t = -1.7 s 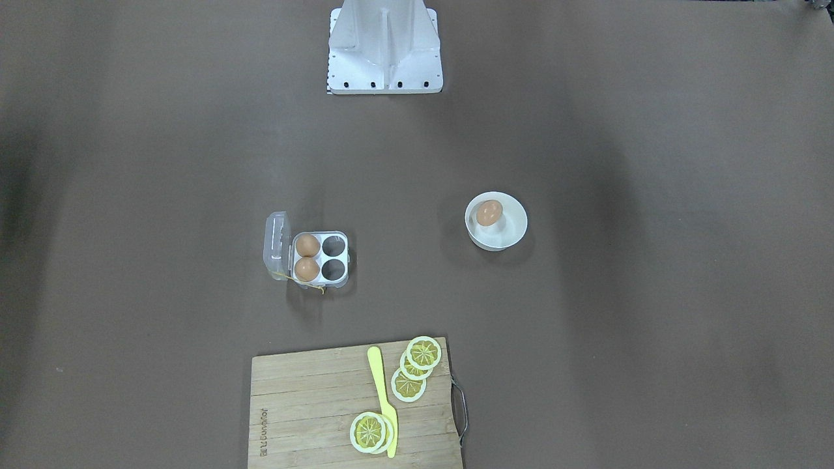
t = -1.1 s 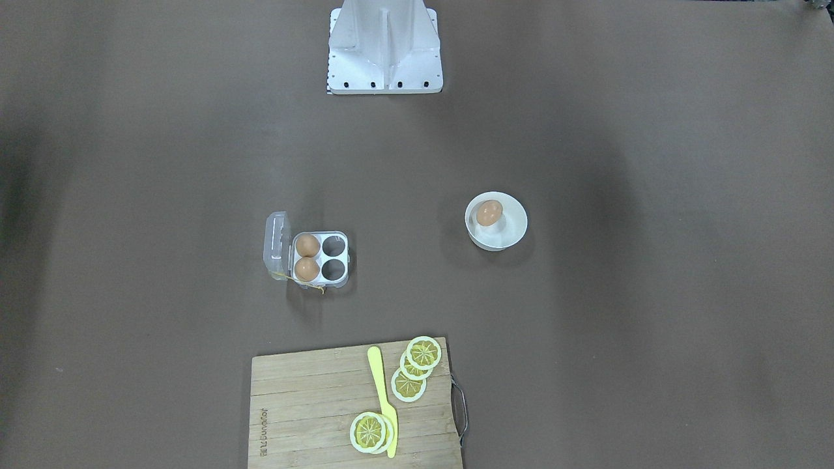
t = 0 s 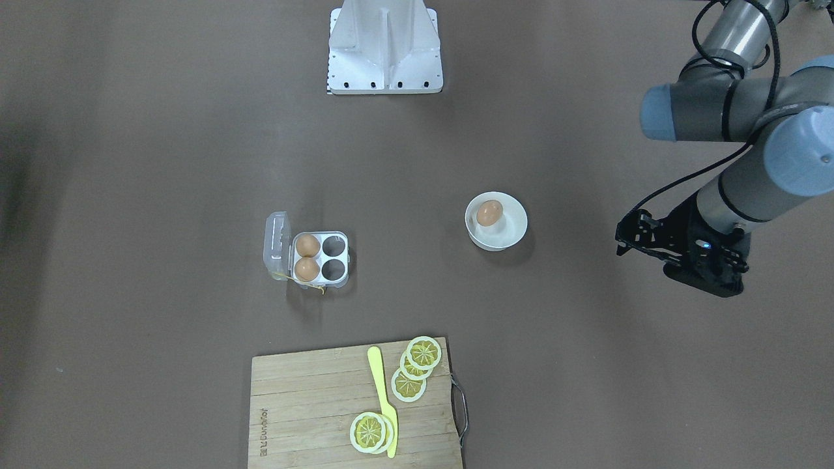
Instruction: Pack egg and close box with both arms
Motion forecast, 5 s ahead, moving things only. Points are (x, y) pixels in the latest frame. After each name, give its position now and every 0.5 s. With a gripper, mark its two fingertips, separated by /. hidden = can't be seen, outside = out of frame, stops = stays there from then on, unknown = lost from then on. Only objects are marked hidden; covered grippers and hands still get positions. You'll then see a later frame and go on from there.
robot's left gripper: (676, 270)/(625, 251) (599, 247)/(554, 227) (541, 218)/(501, 202) (518, 214)/(481, 201) (514, 217)/(481, 206) (510, 225)/(477, 213) (508, 223)/(476, 211) (501, 218)/(472, 207) stops

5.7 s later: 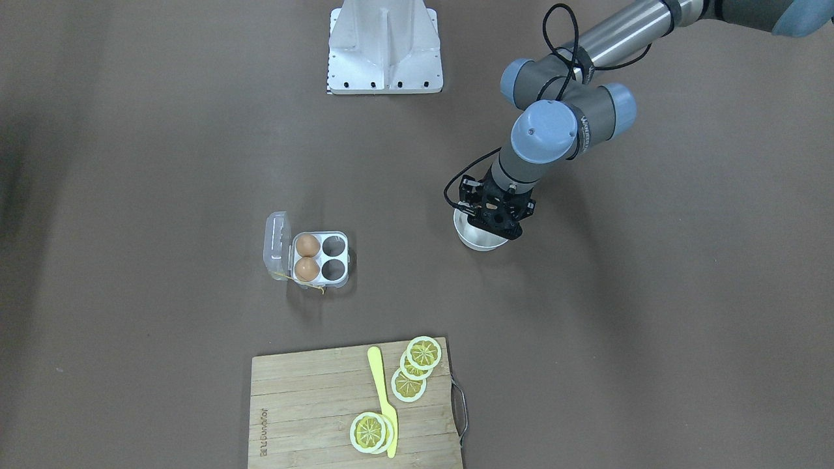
brown egg: hidden hidden hidden (467, 241) (417, 258) (374, 261) (334, 258) (337, 267) (339, 275) stops
robot's left gripper: (497, 219)/(470, 209) (492, 219)/(472, 211) (493, 227)/(472, 219) (480, 244)/(459, 234) (429, 264)/(407, 255) (369, 263)/(344, 255) (344, 261)/(319, 253) (343, 269)/(319, 263) (351, 279)/(326, 274) stops

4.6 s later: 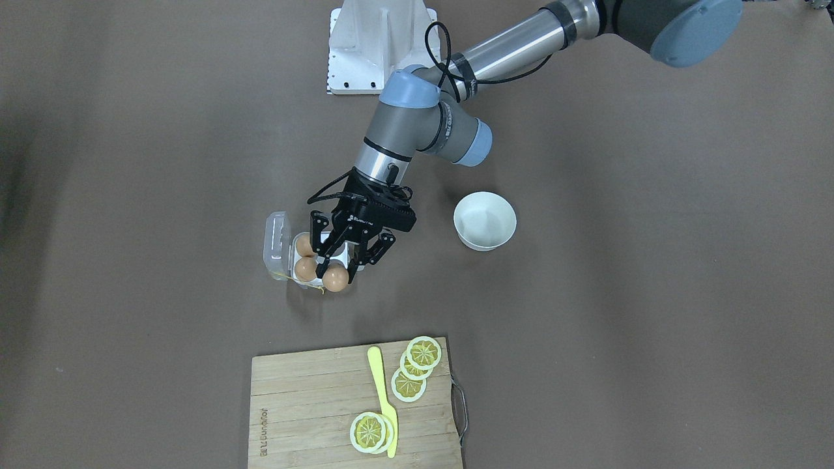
clear plastic egg box lid: (276, 245) (276, 245) (276, 245) (276, 245) (276, 245) (276, 245) (276, 245) (276, 245) (276, 245) (289, 247) (306, 250)
robot's left gripper: (344, 281)/(320, 276) (345, 278)/(321, 274) (354, 274)/(311, 266) (355, 272)/(308, 263) (375, 277)/(328, 264) (457, 294)/(409, 279) (584, 304)/(535, 286) (678, 311)/(629, 292) (727, 314)/(677, 294) (734, 315)/(684, 294) (733, 314)/(683, 294)
robot's right gripper: outside outside outside outside outside outside (14, 242)/outside (152, 234)/(105, 261) (225, 234)/(193, 258) (247, 243)/(231, 257) (284, 248)/(270, 260)

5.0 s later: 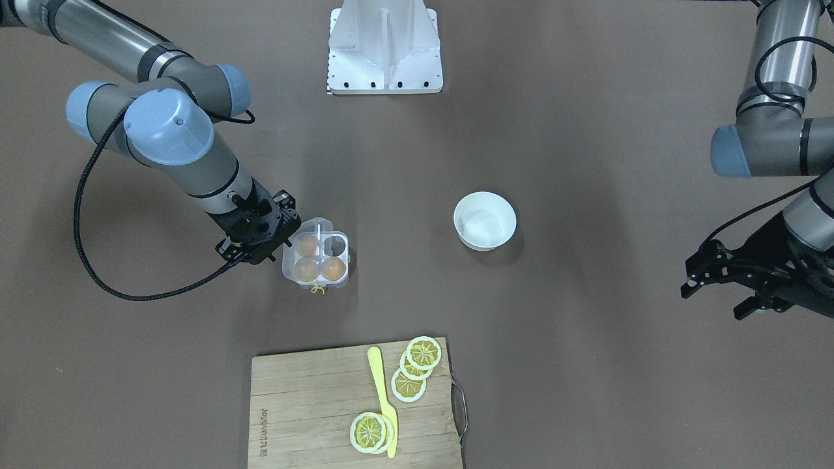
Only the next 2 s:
robot's left gripper: (733, 314)/(683, 294) (732, 314)/(683, 293) (750, 308)/(700, 289) outside/(784, 280) outside
robot's right gripper: (284, 248)/(270, 260) (279, 241)/(245, 269) (126, 254)/(69, 278) (8, 264)/outside outside

